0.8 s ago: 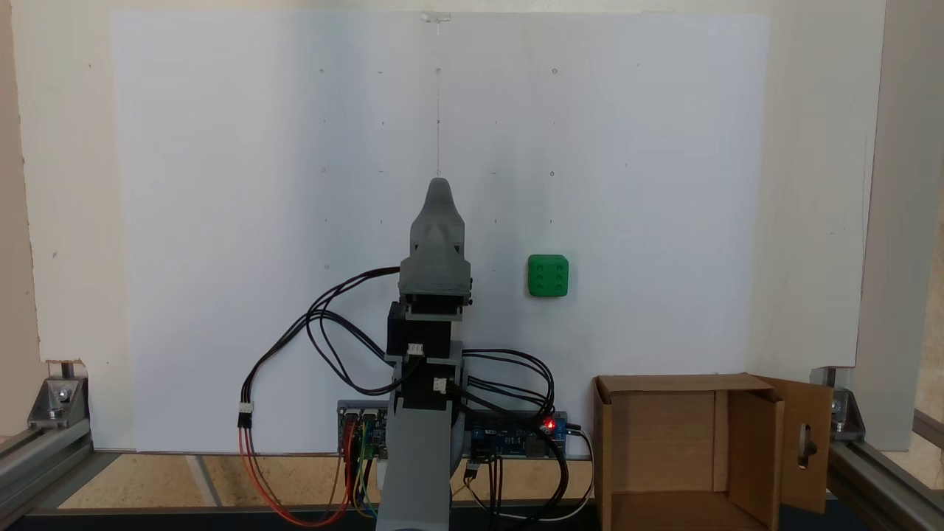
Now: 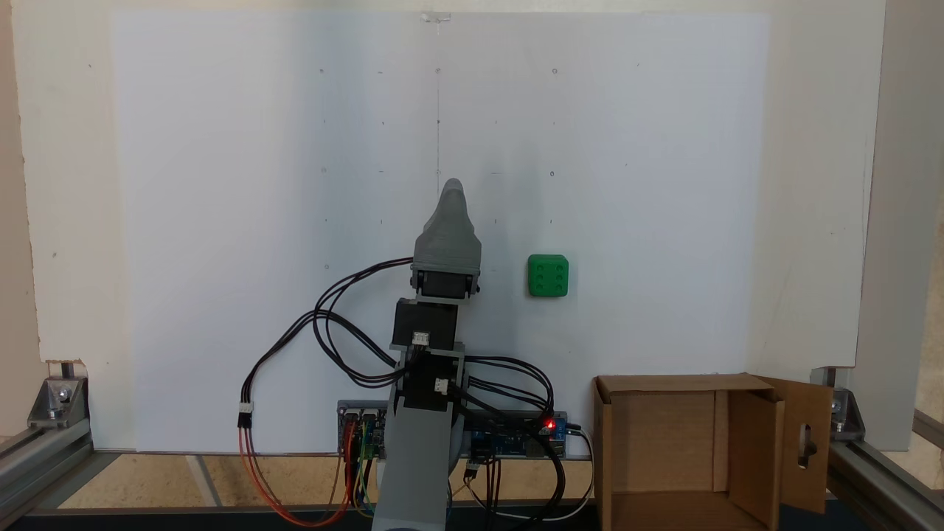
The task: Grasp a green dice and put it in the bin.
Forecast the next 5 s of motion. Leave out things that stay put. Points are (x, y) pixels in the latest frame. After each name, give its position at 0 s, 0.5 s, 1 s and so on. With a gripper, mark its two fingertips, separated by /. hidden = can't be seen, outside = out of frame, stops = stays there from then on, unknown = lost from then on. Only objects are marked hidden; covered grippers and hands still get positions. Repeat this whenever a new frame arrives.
gray robot gripper: (451, 186)/(453, 180) (454, 186)/(455, 180) (456, 186)/(458, 180) (459, 186)/(460, 180) (461, 156)/(462, 158) (480, 152)/(479, 159) (509, 212)/(504, 235) (522, 260)/(515, 309) (552, 247)/(545, 301) (555, 243)/(548, 299) (549, 240)/(544, 297)

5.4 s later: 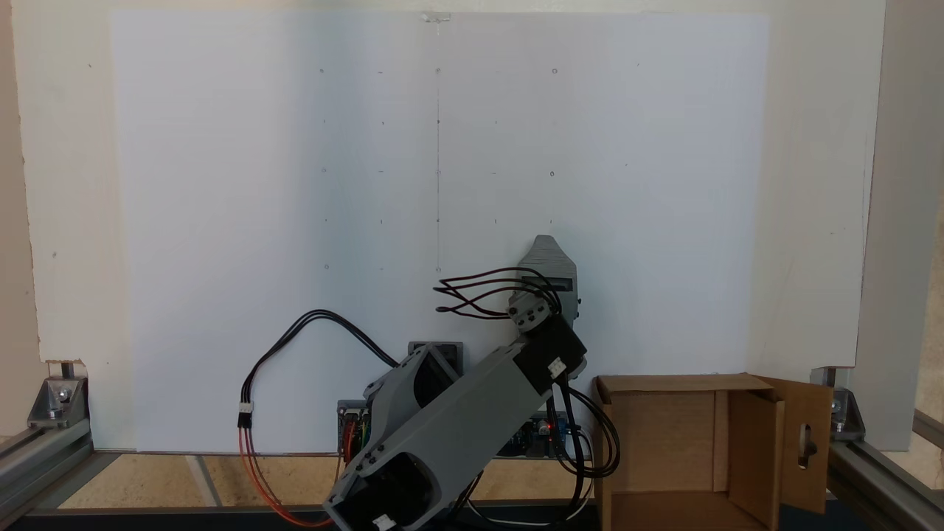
green dice: hidden hidden hidden hidden hidden (602, 320) (625, 377) (639, 412) hidden (702, 422) (702, 422)
gray robot gripper: (544, 237)/(541, 296) (543, 234)/(543, 296) (550, 242)/(548, 295) (558, 259)/(552, 298) (588, 278)/(571, 313) (616, 308)/(589, 336) (633, 383)/(608, 393) (731, 405)/(703, 412) (735, 261)/(713, 276) (501, 118)/(499, 129) (436, 159)/(436, 166)

